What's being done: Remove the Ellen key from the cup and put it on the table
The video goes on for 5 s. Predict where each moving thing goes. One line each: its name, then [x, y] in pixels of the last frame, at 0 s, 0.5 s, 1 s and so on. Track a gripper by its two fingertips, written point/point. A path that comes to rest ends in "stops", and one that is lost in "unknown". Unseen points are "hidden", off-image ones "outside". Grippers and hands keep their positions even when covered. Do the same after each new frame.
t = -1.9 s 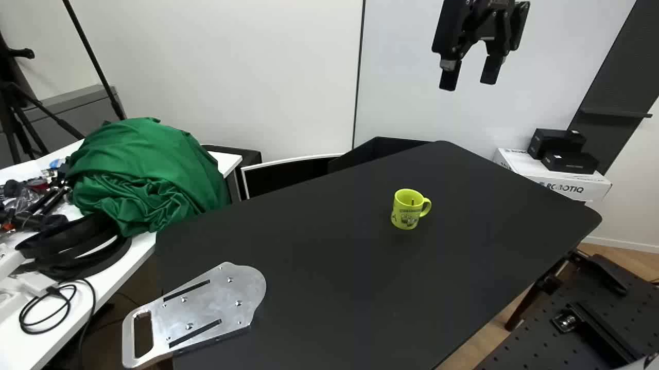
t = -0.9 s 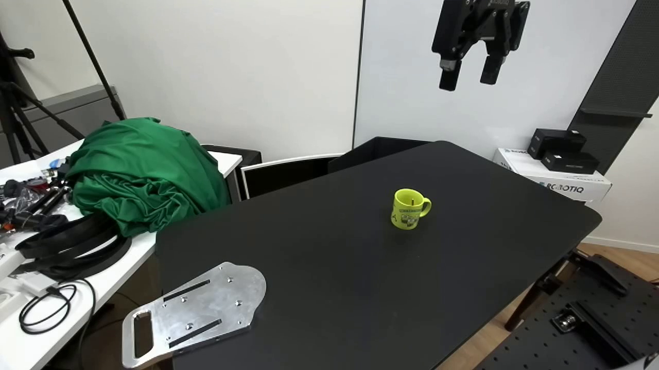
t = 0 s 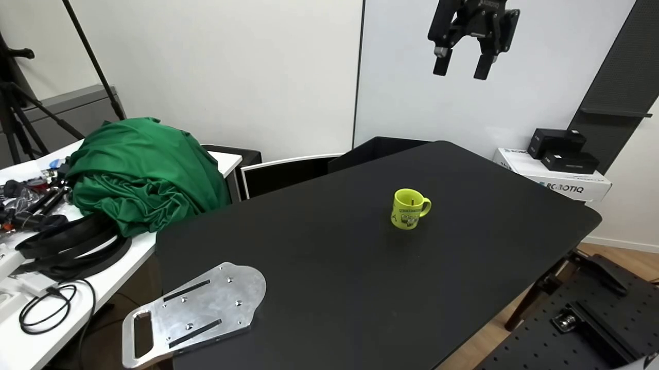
gripper: [477, 80]/[440, 76] [448, 89]/[412, 78] [434, 107]/[398, 97] [435, 133]/[399, 125] [436, 152]/[402, 144] [436, 161]/[405, 152] [431, 161]/[399, 153] [431, 162]/[399, 154] [429, 180]/[397, 172] [429, 192]/[398, 186] [430, 200]/[399, 194]

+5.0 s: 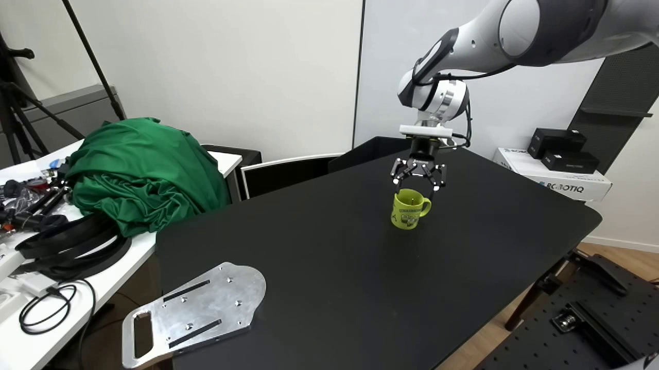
orange Allen key: [410, 212] [410, 212] [410, 212] [409, 206] [408, 198] [407, 189] [386, 202] [366, 218] [367, 218] stops
gripper: [430, 200]/[399, 194] [429, 204]/[399, 198] [424, 207]/[401, 203] [414, 206]/[407, 205] [407, 192]/[404, 192] [408, 177]/[405, 177] [392, 202]/[389, 202] [371, 224]/[368, 224] [368, 228]/[365, 228] [373, 230]/[371, 230] [381, 236]/[368, 234]

